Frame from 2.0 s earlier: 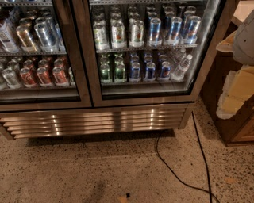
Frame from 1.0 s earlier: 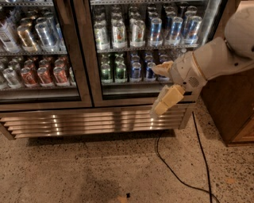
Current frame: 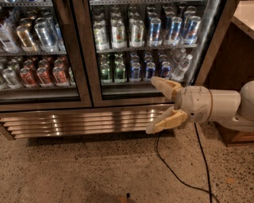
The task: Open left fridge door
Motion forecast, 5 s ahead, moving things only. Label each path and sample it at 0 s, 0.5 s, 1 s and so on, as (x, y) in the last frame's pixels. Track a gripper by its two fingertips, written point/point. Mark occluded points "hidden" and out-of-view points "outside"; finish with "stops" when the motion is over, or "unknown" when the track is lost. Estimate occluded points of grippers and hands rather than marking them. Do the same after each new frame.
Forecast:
steel-framed glass fridge door: (41, 56) (41, 56) (41, 56) (41, 56) (41, 56) (41, 56) (41, 56) (46, 57) (51, 58) (55, 61) (65, 63)
robot gripper with yellow fingers: (152, 80)/(148, 131) (146, 74)/(140, 123) (139, 58)/(131, 113) (137, 49)/(128, 107) (136, 49)/(127, 104) (137, 48)/(129, 98) (136, 43)/(127, 94) (136, 38)/(127, 92) (136, 34)/(126, 89) (136, 30)/(125, 87) (135, 30)/(124, 87)

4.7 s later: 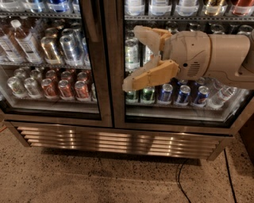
steel-framed glass fridge door: (55, 63) (63, 65) (58, 70) stops
robot gripper with yellow fingers: (135, 30)/(124, 87) (135, 30)/(124, 87) (135, 31)/(124, 87) (138, 31)/(127, 88) (147, 31)/(134, 89) (133, 32)/(116, 90) (118, 32)/(98, 90) (108, 32)/(86, 90) (109, 32)/(87, 86) (110, 32)/(88, 83) (107, 31)/(85, 78)

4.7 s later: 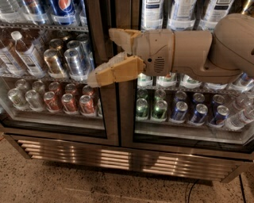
steel-framed glass fridge door: (58, 70) (58, 70) (58, 70) (65, 69) (71, 68) (71, 68) (71, 68) (68, 67) (56, 90) (39, 124) (21, 159)
robot gripper with yellow fingers: (110, 32)/(89, 82) (106, 30)/(83, 76) (101, 28)/(78, 71) (105, 26)/(75, 65) (112, 26)/(76, 61) (112, 26)/(76, 53) (112, 26)/(83, 41) (93, 30)/(85, 40) (86, 33)/(84, 40) (85, 34)/(82, 40) (83, 36)/(81, 41)

